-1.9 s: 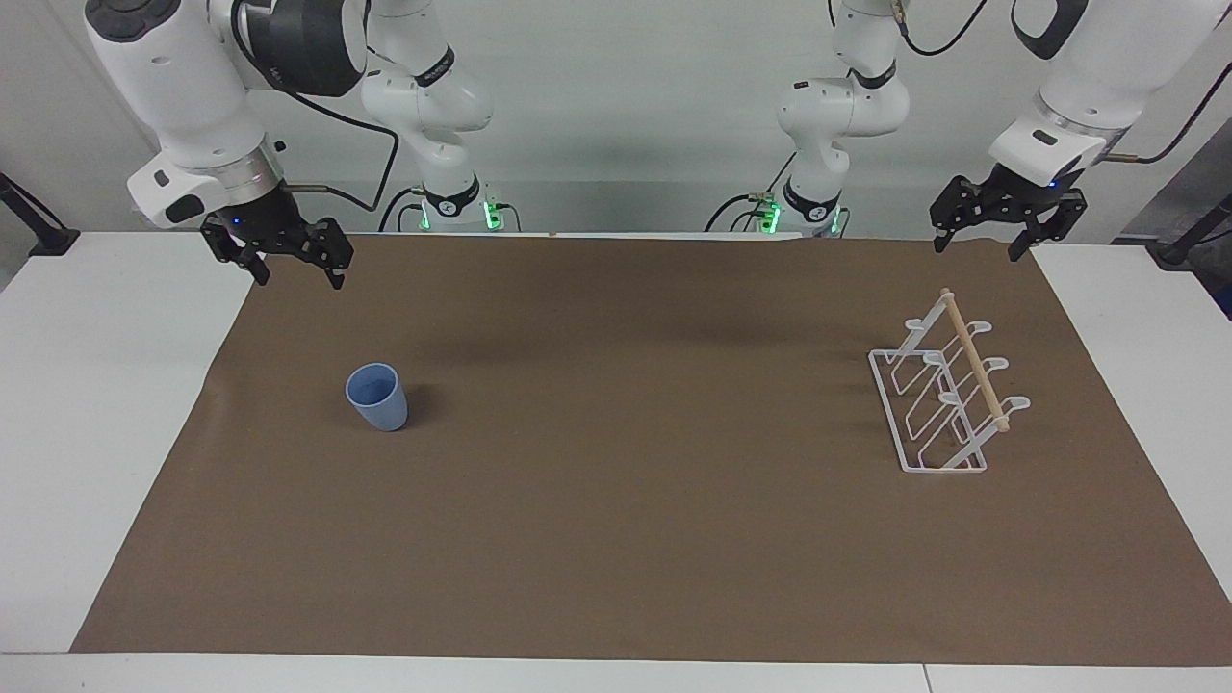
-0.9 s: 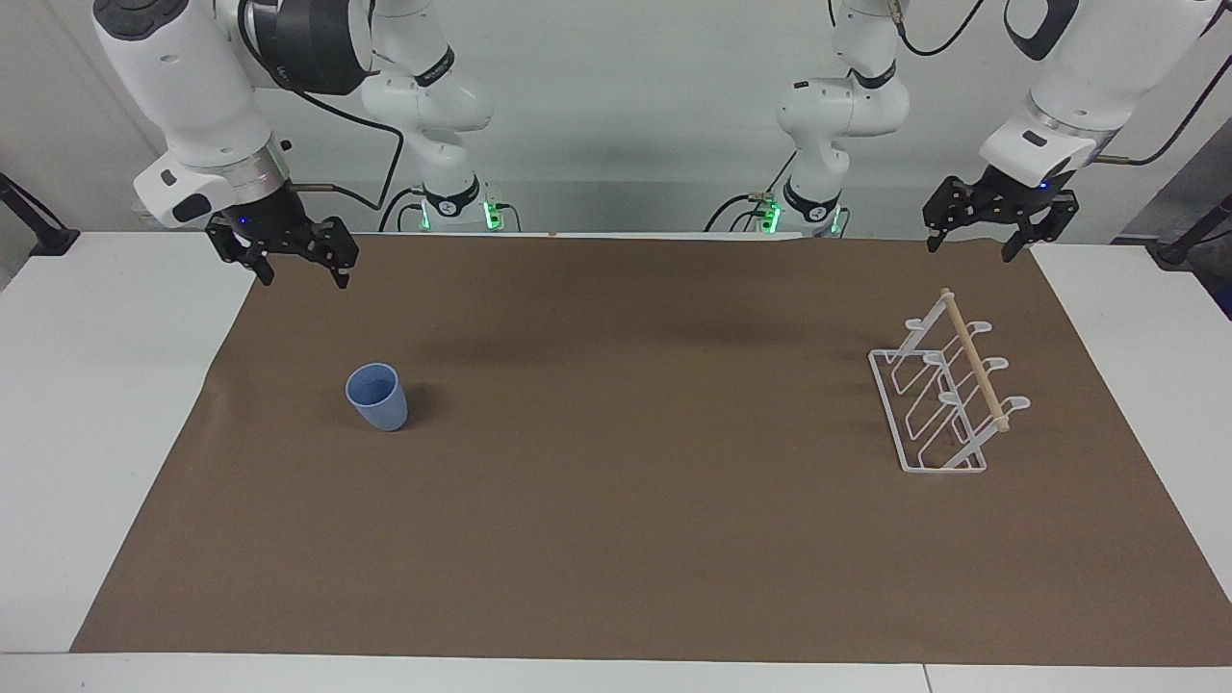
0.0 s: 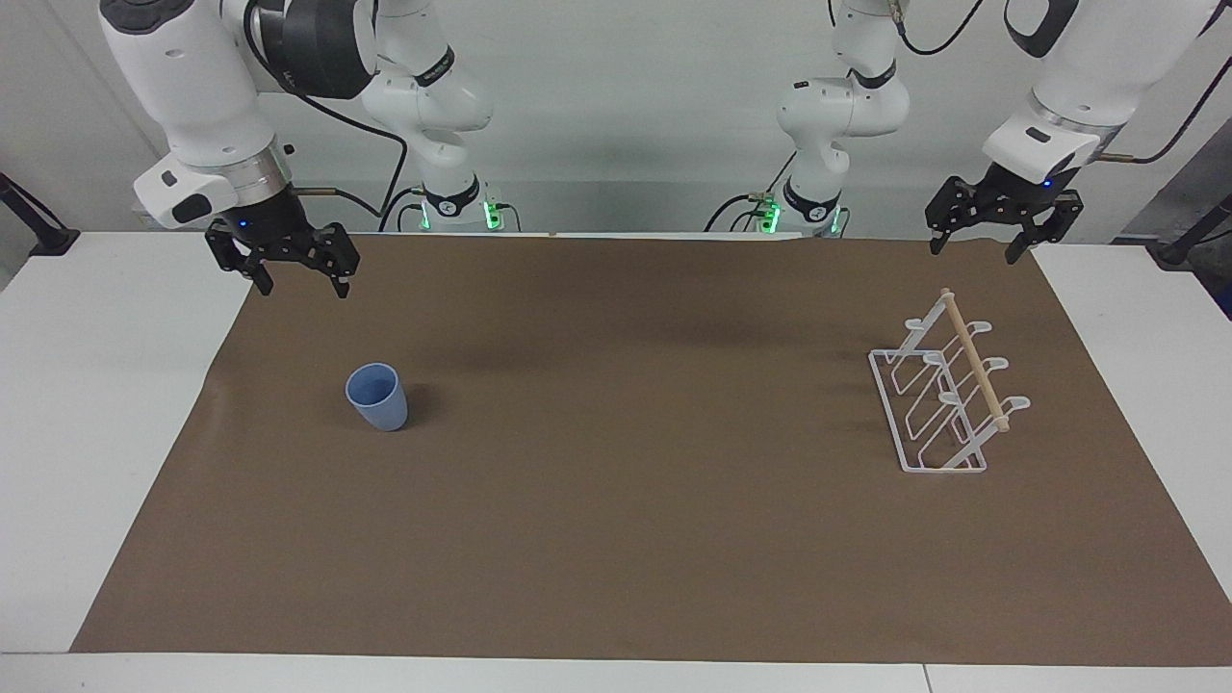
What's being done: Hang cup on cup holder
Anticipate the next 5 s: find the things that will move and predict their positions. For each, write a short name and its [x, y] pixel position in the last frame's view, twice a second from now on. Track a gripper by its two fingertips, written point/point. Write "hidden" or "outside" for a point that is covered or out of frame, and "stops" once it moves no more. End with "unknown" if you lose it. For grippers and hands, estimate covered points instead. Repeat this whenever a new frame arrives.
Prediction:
robot's right gripper: [271, 291]/[342, 294] [313, 331]/[380, 330] [349, 361]/[411, 360] [392, 388]/[451, 383] [384, 392]/[442, 388] [389, 396]/[446, 392] [386, 395]/[443, 392] [387, 398]/[438, 396] [407, 401]/[422, 401] [410, 401]/[413, 401] [403, 392]/[407, 392]

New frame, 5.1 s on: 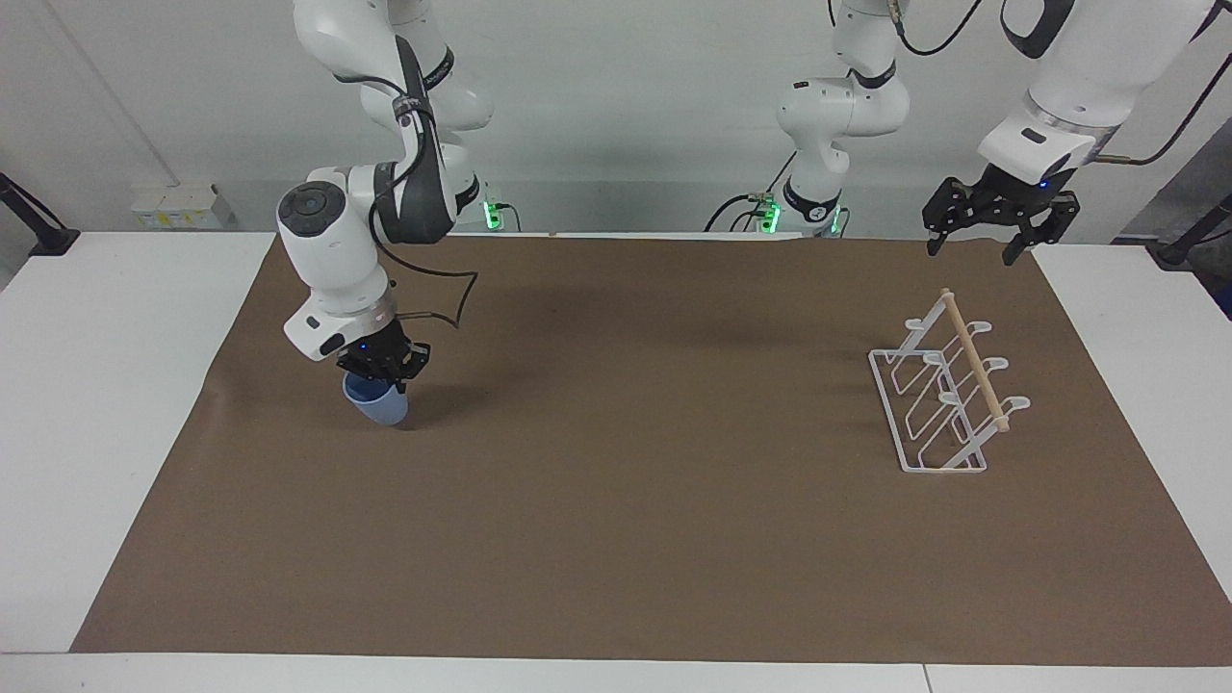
blue cup: [375, 395] [336, 369] [331, 331] [370, 310] [442, 304] [532, 279] [623, 248] [646, 236] [663, 230] [678, 225] [677, 225]
robot's left gripper: [935, 250]/[1005, 258] [933, 250]/[1003, 258] [937, 251]/[1008, 258] [938, 251]/[1008, 258] [940, 253]/[1011, 261] [932, 261]/[1005, 282] [859, 247]/[917, 288] [800, 219]/[832, 269] [738, 217]/[757, 264] [695, 207]/[713, 252] [680, 206]/[701, 248]
robot's right gripper: [397, 389]/[401, 389] [359, 359]/[363, 359] [351, 315]/[356, 314] [388, 292]/[392, 291] [452, 284]/[456, 282] [544, 263]/[547, 261] [637, 230]/[641, 229] [663, 215]/[667, 214] [680, 211]/[683, 210] [689, 207]/[693, 206] [689, 208]/[692, 206]

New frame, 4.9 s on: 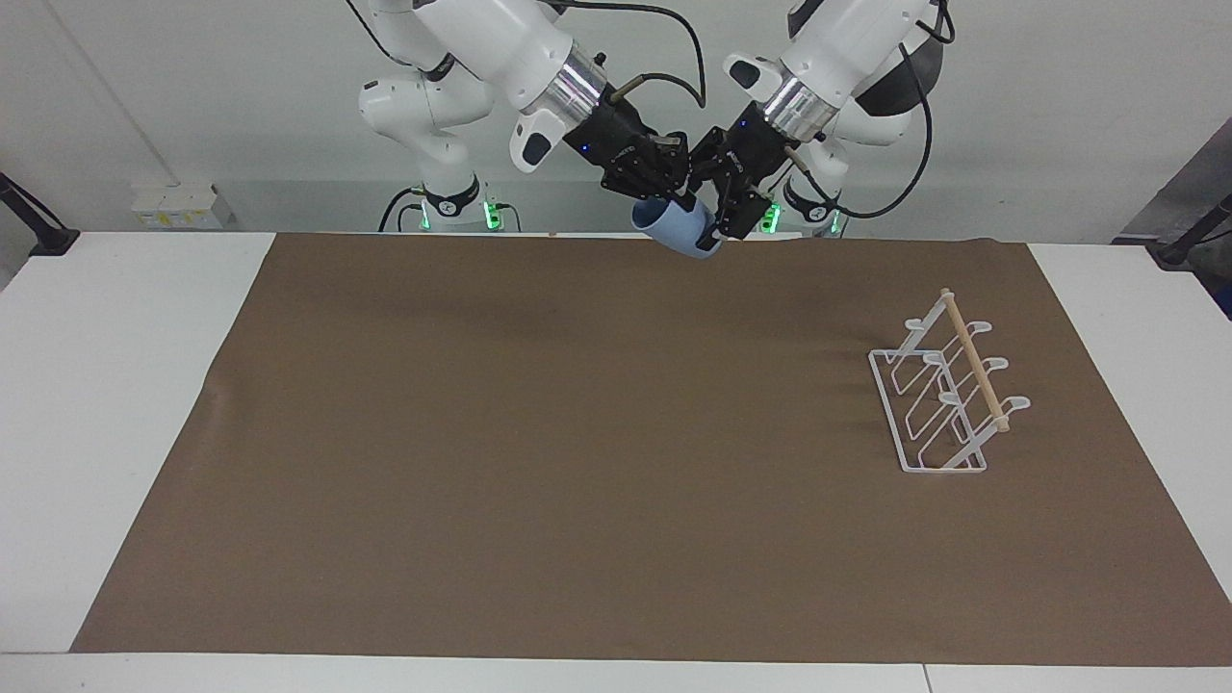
blue cup: [678, 225] [676, 225] [681, 227] [704, 241] [760, 264] [843, 285] [909, 302] [945, 322] [971, 346] [990, 364] [997, 374]
robot's left gripper: [680, 203]/[702, 248] [680, 213]/[699, 249] [686, 215]/[705, 251] [709, 230]/[733, 266] [768, 257]/[794, 288] [858, 276]/[885, 302] [922, 280]/[949, 307] [946, 301]/[969, 333] [978, 321]/[1002, 355] [1001, 340]/[1022, 374] [1004, 351]/[1024, 385]
robot's right gripper: [689, 207]/[692, 206] [688, 209]/[691, 208] [692, 213]/[695, 212] [684, 214]/[701, 208] [677, 215]/[701, 207] [645, 239]/[671, 225] [600, 266]/[629, 252] [545, 272]/[575, 260] [485, 269]/[517, 259] [412, 264]/[452, 257] [366, 258]/[418, 253]

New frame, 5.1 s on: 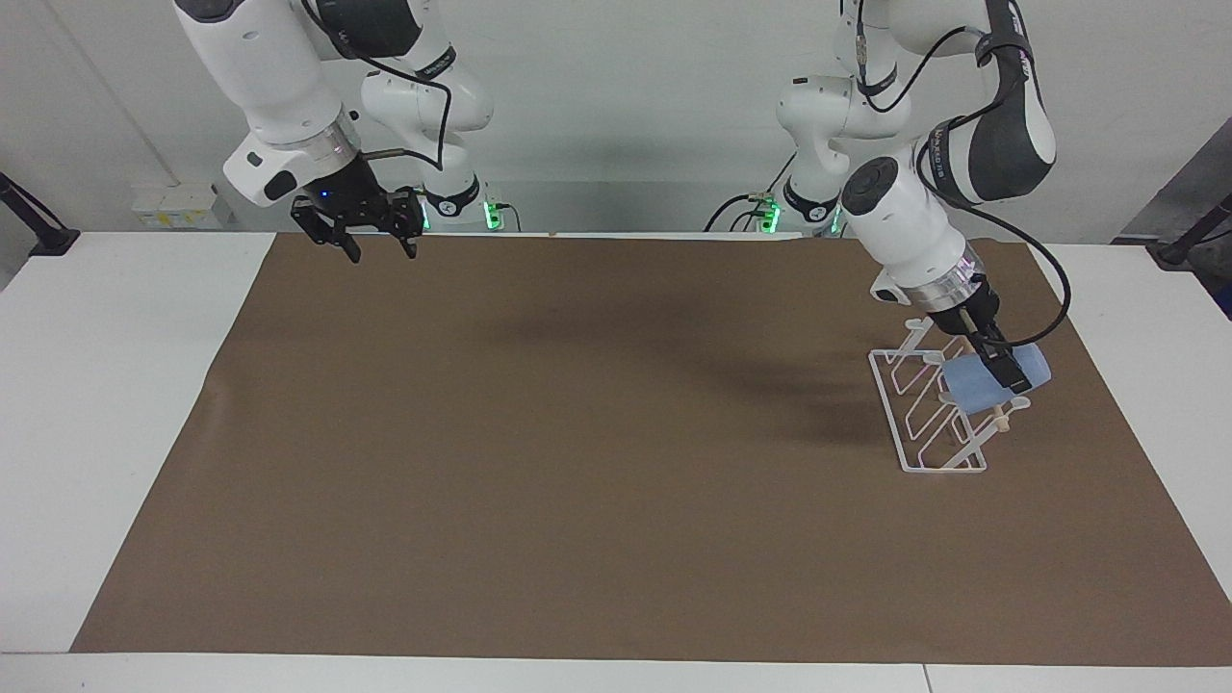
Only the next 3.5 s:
blue cup: [997, 375] [948, 406] [930, 420] stops
robot's left gripper: [1005, 352]/[1025, 387] [1003, 348]/[1028, 391] [995, 345]/[1030, 385] [960, 311]/[1023, 337] [938, 296]/[1008, 308] [927, 285]/[993, 288] [937, 275]/[1005, 275] [951, 265]/[1021, 264]
robot's right gripper: [358, 258]/[410, 254] [322, 268]/[387, 263] [295, 273]/[361, 269] [291, 273]/[356, 269] [288, 275]/[353, 271] [274, 276]/[341, 274] stops

